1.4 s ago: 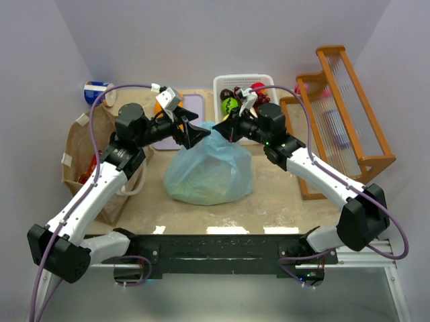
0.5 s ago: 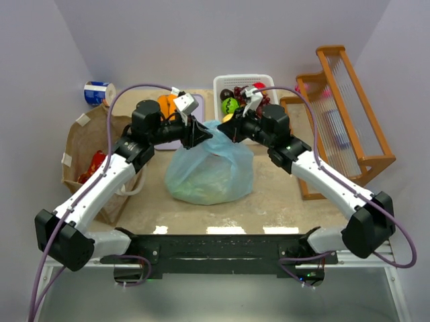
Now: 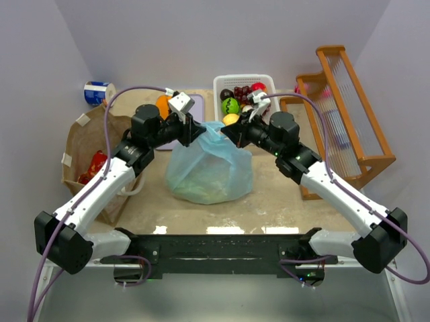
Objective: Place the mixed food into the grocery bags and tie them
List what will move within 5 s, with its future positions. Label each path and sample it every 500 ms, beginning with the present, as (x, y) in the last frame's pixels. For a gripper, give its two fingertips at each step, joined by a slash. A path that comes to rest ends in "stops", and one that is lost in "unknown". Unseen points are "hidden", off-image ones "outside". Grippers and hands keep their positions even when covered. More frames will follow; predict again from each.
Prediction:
light blue plastic bag: (210, 167) (208, 170) (207, 173) (206, 176) (207, 176) (207, 176) (207, 177) (208, 178) stops
robot's left gripper: (203, 126)/(205, 128) (204, 127)/(205, 127) (204, 129)/(204, 129) (198, 132)/(211, 144) (194, 135)/(206, 146) (200, 140)/(211, 151) (211, 146)/(211, 146) (208, 148)/(208, 148) (210, 150)/(210, 150) (211, 153)/(211, 153) (212, 158)/(212, 158)
robot's right gripper: (222, 129)/(222, 129) (209, 155)/(209, 155) (202, 167)/(202, 167) (209, 167)/(209, 167) (211, 164)/(211, 164) (210, 165)/(210, 165) (208, 168)/(208, 168) (204, 178)/(218, 166) (199, 156)/(212, 161) (206, 151)/(215, 164) (206, 153)/(214, 169)

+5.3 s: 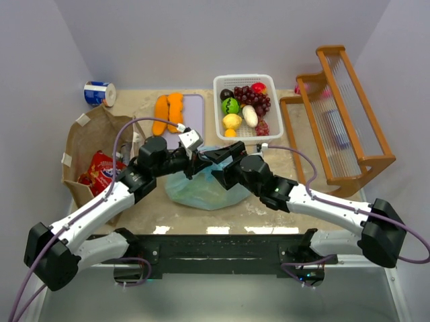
light blue plastic bag: (208, 181) (207, 182) (207, 182) (210, 178) (219, 173) (223, 171) (227, 172) (229, 172) (228, 169) (228, 172) (228, 176)
robot's left gripper: (212, 162)/(212, 162) (213, 165)/(213, 165) (215, 172)/(215, 172) (215, 167)/(223, 182) (202, 160)/(215, 177) (197, 157)/(209, 170) (223, 174)/(223, 174) (229, 177)/(230, 177) (197, 152)/(209, 158) (210, 149)/(218, 156) (218, 151)/(218, 151)
robot's right gripper: (205, 153)/(212, 171) (205, 157)/(210, 175) (204, 159)/(207, 168) (213, 158)/(214, 158) (224, 148)/(224, 148) (228, 146)/(228, 146) (230, 146)/(230, 146) (223, 142)/(223, 142) (224, 139)/(224, 139) (221, 147)/(221, 147) (222, 149)/(222, 149)

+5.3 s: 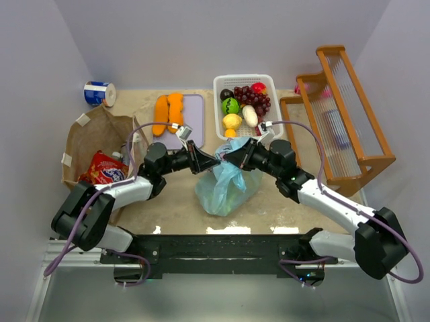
robot's left gripper: (220, 161)/(220, 161) (225, 179)/(225, 179) (223, 180)/(225, 182) (205, 155)/(212, 162) (214, 154)/(217, 158) (219, 152)/(222, 156) (219, 155)/(222, 160) (221, 157)/(223, 160) stops
robot's right gripper: (225, 155)/(225, 155) (233, 153)/(235, 154) (231, 154)/(231, 154) (224, 156)/(224, 156) (222, 157)/(222, 157) (221, 157)/(221, 157) (221, 157)/(221, 157) (222, 156)/(222, 156) (222, 156)/(222, 156) (220, 157)/(227, 157) (232, 170)/(244, 165)

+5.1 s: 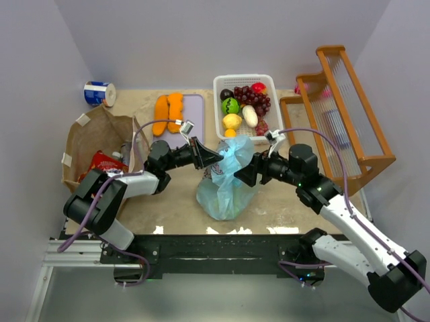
light blue plastic bag: (227, 179) (227, 179) (228, 176) (228, 174) (229, 175) (230, 176) (229, 178) (229, 179) (230, 180) (226, 179) (214, 174)
robot's left gripper: (224, 157)/(224, 157) (224, 157)/(224, 157) (213, 147)/(213, 147) (196, 141)/(196, 141) (191, 146)/(191, 146) (193, 148)/(193, 148) (189, 115)/(208, 125) (132, 99)/(156, 101) (116, 111)/(140, 109) (121, 112)/(145, 115) (171, 106)/(184, 126)
robot's right gripper: (235, 173)/(246, 166) (234, 182)/(242, 177) (243, 173)/(243, 173) (255, 165)/(255, 165) (259, 171)/(259, 171) (263, 174)/(263, 174) (259, 158)/(282, 158) (219, 155)/(240, 143) (218, 164)/(237, 148) (223, 156)/(224, 156) (201, 138)/(201, 137)

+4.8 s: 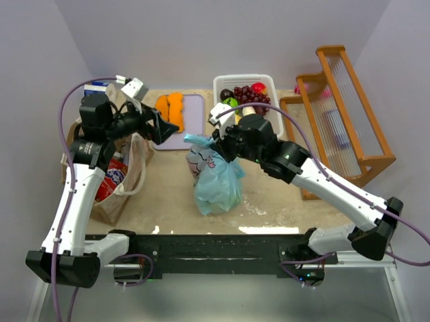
light blue plastic bag: (216, 174) (211, 173) (207, 171) (205, 168) (195, 148) (154, 108) (86, 118) (78, 127) (95, 129) (108, 144) (111, 148)
robot's left gripper: (160, 112)/(177, 125) (181, 117)/(186, 141) (189, 119)/(190, 144) (199, 130)/(201, 143) (199, 129)/(199, 129) (134, 75)/(134, 75) (74, 86)/(74, 86) (57, 93)/(57, 93) (91, 97)/(91, 97) (111, 135)/(111, 135) (98, 153)/(98, 153)
robot's right gripper: (212, 145)/(212, 144) (200, 139)/(200, 139) (198, 142)/(198, 141) (198, 145)/(198, 145) (200, 144)/(205, 134) (206, 140)/(222, 119) (212, 142)/(230, 125) (213, 145)/(231, 128) (213, 147)/(230, 131) (213, 148)/(229, 133) (216, 151)/(232, 136)

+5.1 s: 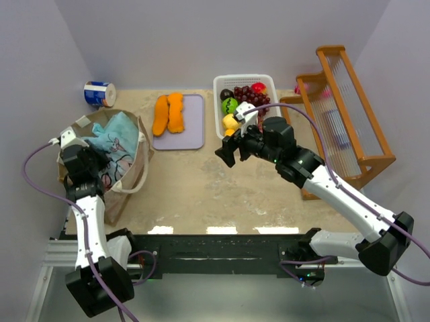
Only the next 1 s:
robot's left gripper: (98, 154)/(102, 151) (90, 122)/(117, 113) (117, 105)/(145, 110)
robot's right gripper: (216, 151)/(233, 135) (224, 142)/(245, 132) (259, 124)/(284, 123)

